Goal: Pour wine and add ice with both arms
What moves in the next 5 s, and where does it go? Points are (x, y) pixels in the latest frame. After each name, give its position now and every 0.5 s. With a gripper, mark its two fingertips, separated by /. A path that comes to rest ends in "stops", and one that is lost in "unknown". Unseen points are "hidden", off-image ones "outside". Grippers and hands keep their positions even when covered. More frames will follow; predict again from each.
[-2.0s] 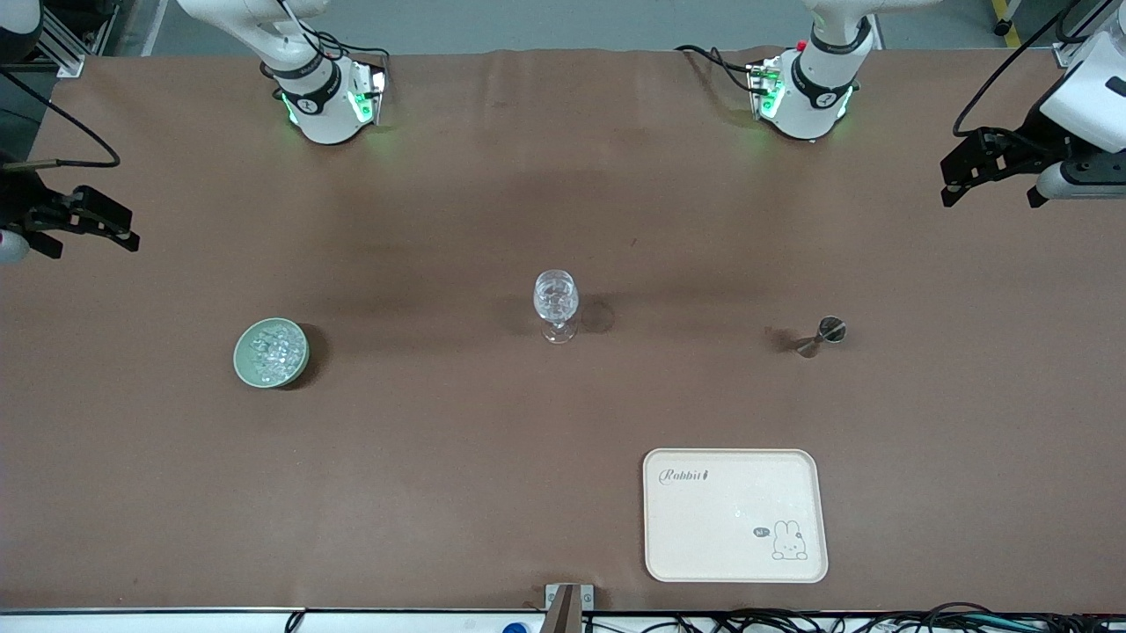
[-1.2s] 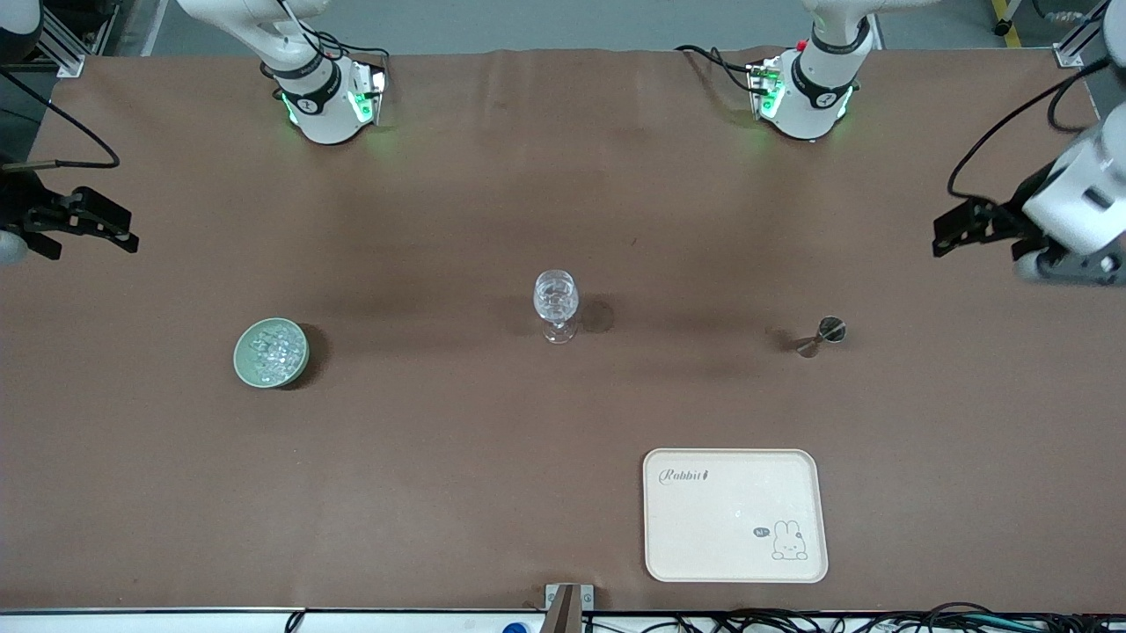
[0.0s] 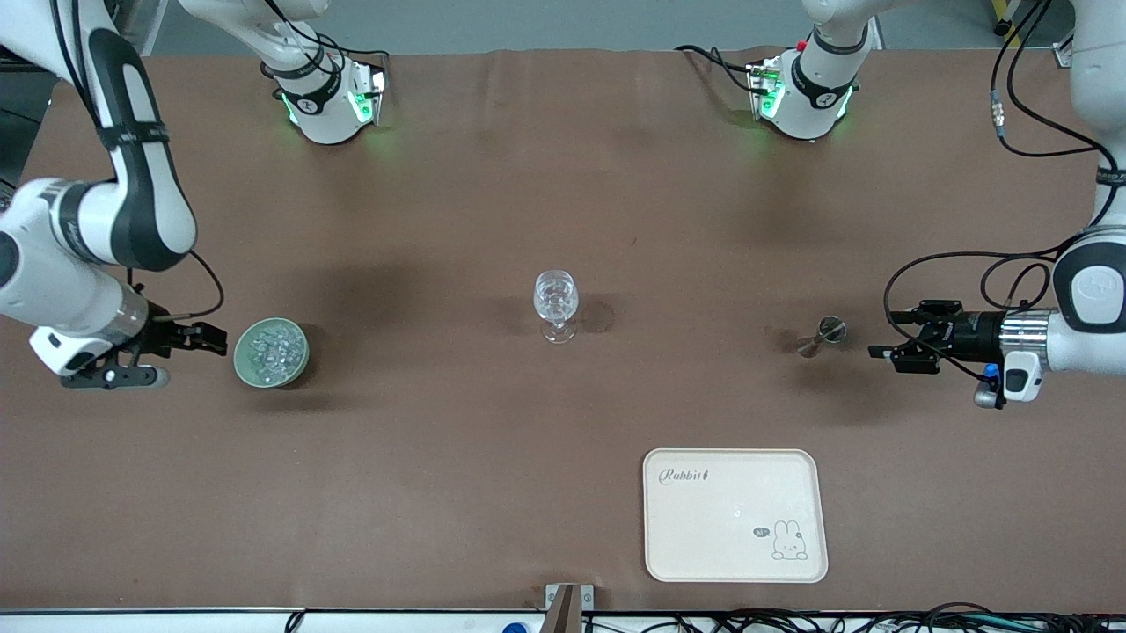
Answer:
metal jigger: (822, 338) (822, 338) (822, 338) (822, 338) (822, 338) (822, 338) (822, 338) (817, 342) (796, 345) (749, 339) (674, 316)
clear ice cube: (280, 355) (280, 355) (280, 355) (280, 355) (280, 355) (280, 355) (280, 355) (266, 365) (226, 371) (159, 348) (108, 285)
robot's left gripper: (870, 351)/(886, 319) (848, 363)/(855, 325) (832, 366)/(836, 327) (821, 363)/(825, 329) (815, 359)/(819, 330) (811, 354)/(815, 329) (809, 347)/(812, 331) (811, 346)/(813, 336) (784, 357)/(786, 346) (742, 350)/(744, 338) (659, 325)/(662, 314)
robot's right gripper: (169, 352)/(222, 350) (208, 361)/(254, 360) (228, 363)/(269, 362) (241, 361)/(277, 360) (253, 355)/(286, 353) (262, 354)/(282, 354) (264, 356)/(279, 355) (257, 366)/(269, 366) (219, 378)/(232, 378) (144, 347)/(160, 347) (95, 270)/(113, 270)

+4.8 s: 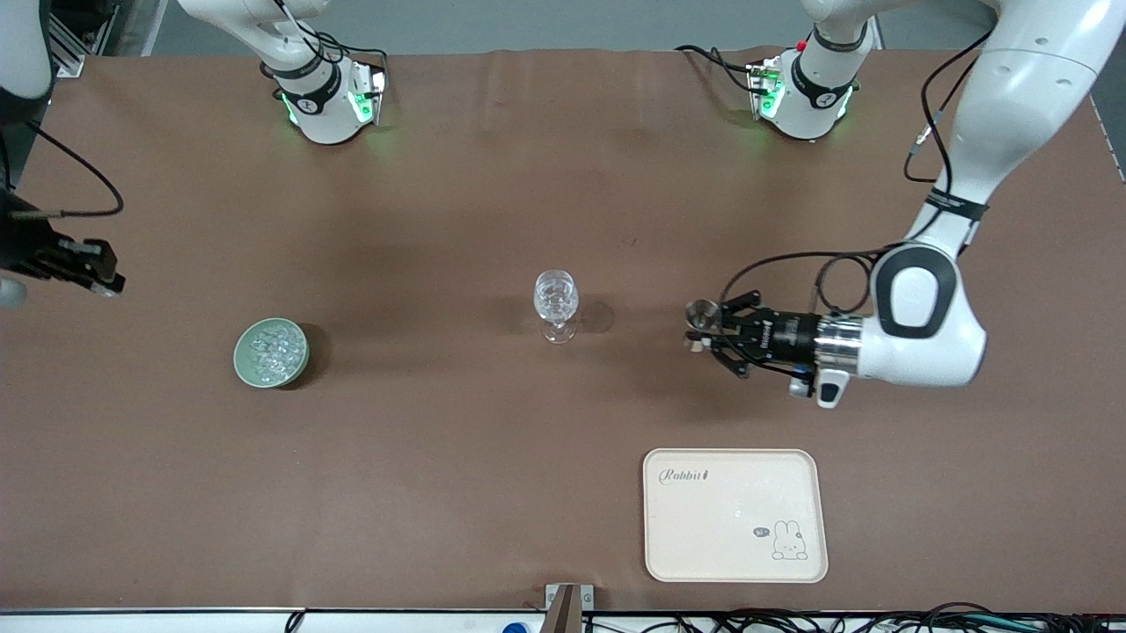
metal jigger: (700, 325) (616, 295) (595, 280) (582, 276) (574, 274) stops
clear ice cube: (113, 290) (98, 276) (92, 271) (94, 269) (95, 267) (102, 269) (140, 281) (210, 301) (279, 320) (305, 325) (308, 325)
robot's left gripper: (686, 334)/(689, 322) (612, 307)/(614, 295) (602, 293)/(604, 281) stops
robot's right gripper: (102, 285)/(119, 284) (91, 269)/(110, 269) (83, 269)/(102, 268) (89, 262)/(108, 261) (89, 261)/(108, 261) (91, 262)/(110, 262) (129, 276)/(148, 276) (192, 294)/(209, 296) (273, 315)/(290, 318) (296, 318)/(312, 321) (295, 318)/(312, 321)

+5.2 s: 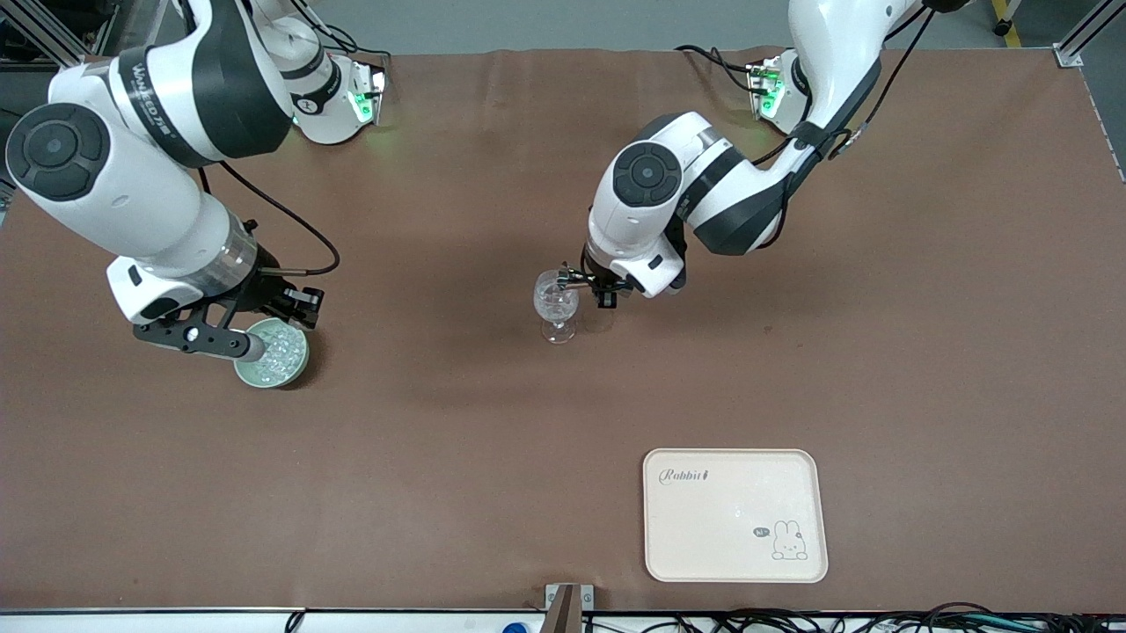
metal jigger: (568, 278) (567, 280) (570, 285) (576, 290) (621, 326) (693, 385) (764, 444) (792, 470) (790, 475) (787, 479) (782, 483)
clear ice cube: (308, 325) (308, 325) (314, 326) (323, 327) (374, 320) (454, 307) (534, 295) (564, 292) (560, 296) stops
robot's left gripper: (597, 289)/(597, 277) (599, 293)/(599, 281) (602, 294)/(602, 283) (596, 291)/(597, 279) (645, 356)/(645, 343) (732, 441)/(729, 427) (781, 475)/(777, 463) (793, 483)/(788, 471) (783, 485)/(778, 474) (780, 492)/(775, 481) (775, 495)/(769, 484)
robot's right gripper: (295, 318)/(312, 321) (296, 318)/(312, 321) (296, 318)/(312, 321) (298, 318)/(314, 321) (381, 317)/(397, 322) (494, 303)/(508, 307) (545, 285)/(559, 289) (548, 283)/(562, 286) (531, 288)/(564, 296) (455, 307)/(511, 319) (227, 336)/(289, 349)

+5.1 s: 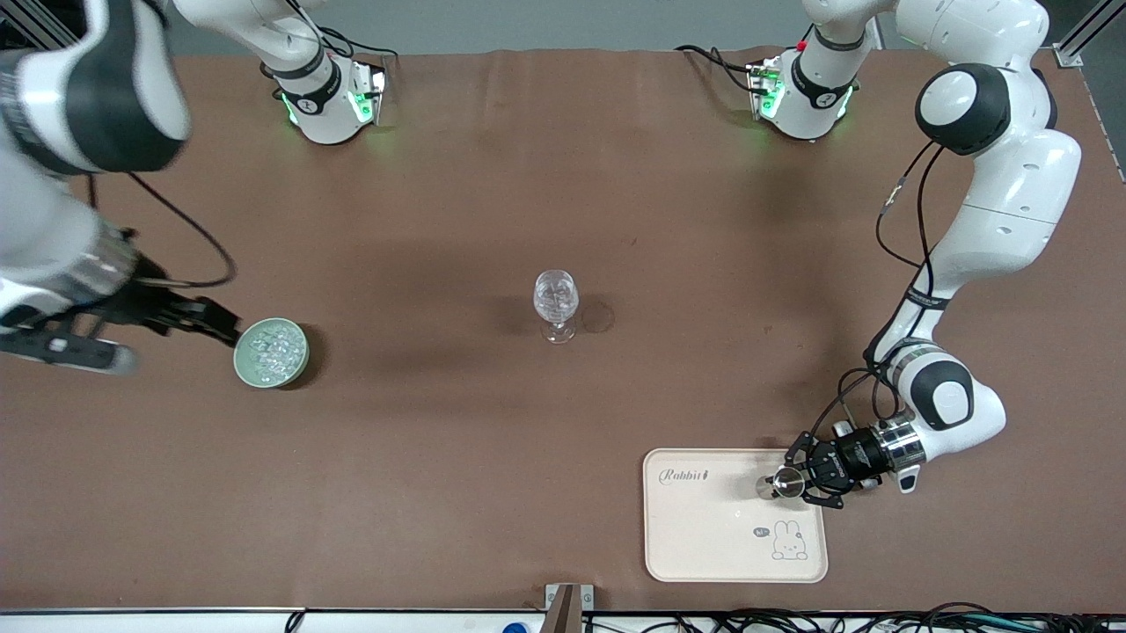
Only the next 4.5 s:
robot's left gripper: (774, 496)/(769, 484) (782, 506)/(768, 476) (816, 499)/(799, 447) (854, 448)/(859, 399) (854, 414)/(887, 377) (844, 390)/(903, 377) (885, 360)/(961, 364) (907, 309)/(989, 312) (920, 235)/(1001, 234) (933, 181)/(1010, 179)
robot's right gripper: (173, 330)/(236, 340) (48, 265)/(116, 273) (11, 229)/(85, 234) outside/(55, 220) outside/(61, 218) outside/(64, 218) outside/(67, 222) outside/(61, 233) outside/(62, 241) outside/(74, 238)

